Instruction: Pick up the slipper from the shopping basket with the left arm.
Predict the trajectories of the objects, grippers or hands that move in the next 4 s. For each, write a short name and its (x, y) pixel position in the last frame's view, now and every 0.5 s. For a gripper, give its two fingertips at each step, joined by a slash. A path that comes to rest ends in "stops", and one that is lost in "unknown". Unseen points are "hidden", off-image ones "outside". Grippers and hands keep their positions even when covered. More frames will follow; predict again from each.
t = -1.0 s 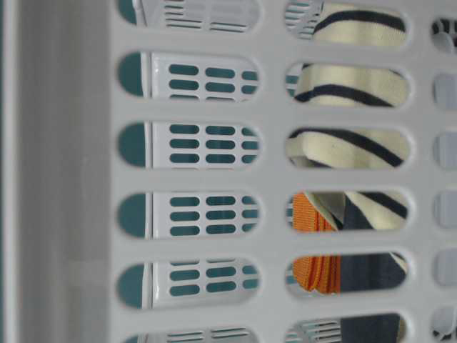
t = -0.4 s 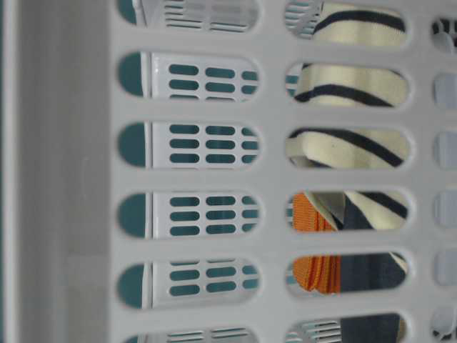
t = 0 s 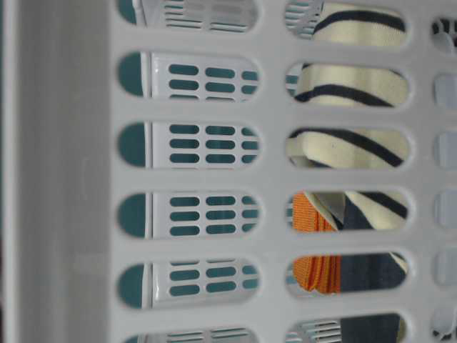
cream and navy striped slipper: (363, 175) (363, 175) (370, 175) (362, 177) (81, 166) (1, 89) (1, 86) (1, 83) (1, 80)
left gripper: outside (241, 101)/(235, 129) (370, 107)/(371, 131) (349, 125)/(349, 144) outside outside outside outside outside

